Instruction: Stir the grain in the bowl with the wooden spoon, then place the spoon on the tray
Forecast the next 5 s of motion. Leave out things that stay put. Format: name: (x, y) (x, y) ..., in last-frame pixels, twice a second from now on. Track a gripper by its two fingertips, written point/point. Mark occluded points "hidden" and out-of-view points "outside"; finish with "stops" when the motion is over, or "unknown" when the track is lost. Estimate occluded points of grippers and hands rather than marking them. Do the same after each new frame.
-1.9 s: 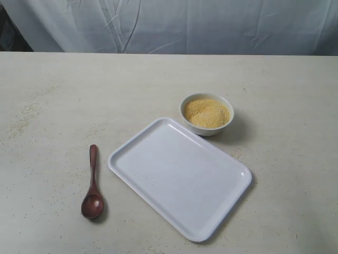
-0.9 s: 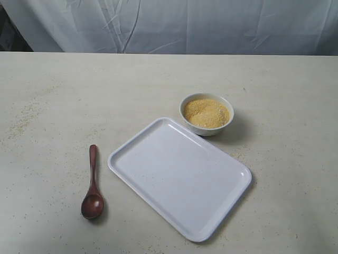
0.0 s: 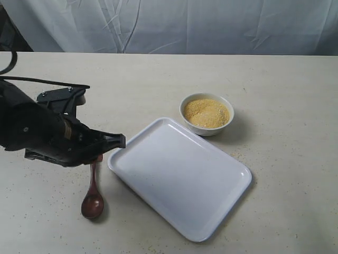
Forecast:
dark wooden spoon: (93, 186) (93, 186) (88, 187) (129, 98) (173, 81) (187, 98) (190, 102) stops
robot's left gripper: (93, 158)/(102, 157) (85, 174)/(104, 173) (92, 174)/(98, 174) (134, 76)/(139, 74) (168, 72)/(172, 69) (180, 91)/(183, 86) (176, 51)/(187, 50) (139, 65)/(139, 65) (190, 58)/(191, 58) (191, 66)/(192, 66) (172, 87)/(172, 87)

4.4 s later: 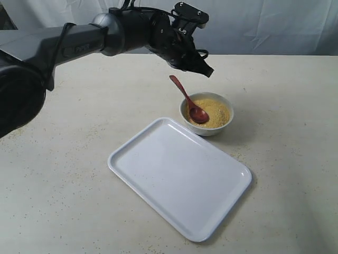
dark wooden spoon: (190, 102) (191, 101) (193, 100) (193, 99) (193, 99) (193, 99) (193, 99) (193, 100) (191, 101) (193, 97) (195, 91)
white rectangular tray: (180, 178) (180, 178) (180, 178) (180, 178) (180, 178) (180, 178) (180, 178) (169, 170) stops
robot's left gripper: (195, 64)/(195, 64) (174, 84)/(175, 85) (169, 80)/(170, 80) (183, 2)/(183, 2) (167, 72)/(167, 72) (159, 114)/(166, 93) (163, 109)/(169, 88) (156, 102)/(161, 81) (159, 95)/(160, 90) (163, 62)/(163, 58) (189, 43)/(192, 43)

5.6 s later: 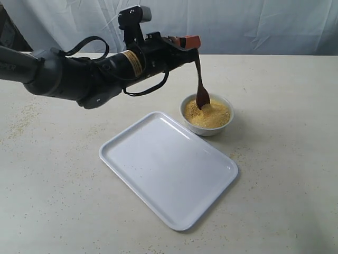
dark wooden spoon: (201, 85) (200, 93) (193, 91) (194, 90) (194, 84) (189, 97) (178, 125) (166, 154) (164, 157) (162, 161) (161, 162)
robot's left gripper: (195, 42)/(198, 42) (198, 58)/(202, 58) (192, 54)/(195, 54) (198, 34)/(201, 34) (200, 48)/(204, 48) (200, 44)/(204, 45) (156, 18)/(159, 15) (143, 113)/(145, 109) (129, 133)/(143, 115) (139, 134)/(152, 122) (19, 43)/(19, 43)

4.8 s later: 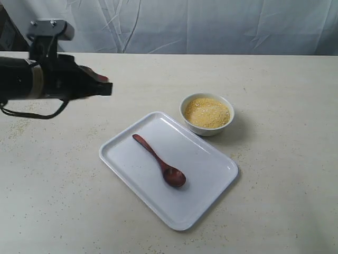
robot's left gripper: (114, 86)/(114, 86) (9, 125)/(10, 125) (22, 57)/(22, 57) outside outside outside outside outside stops

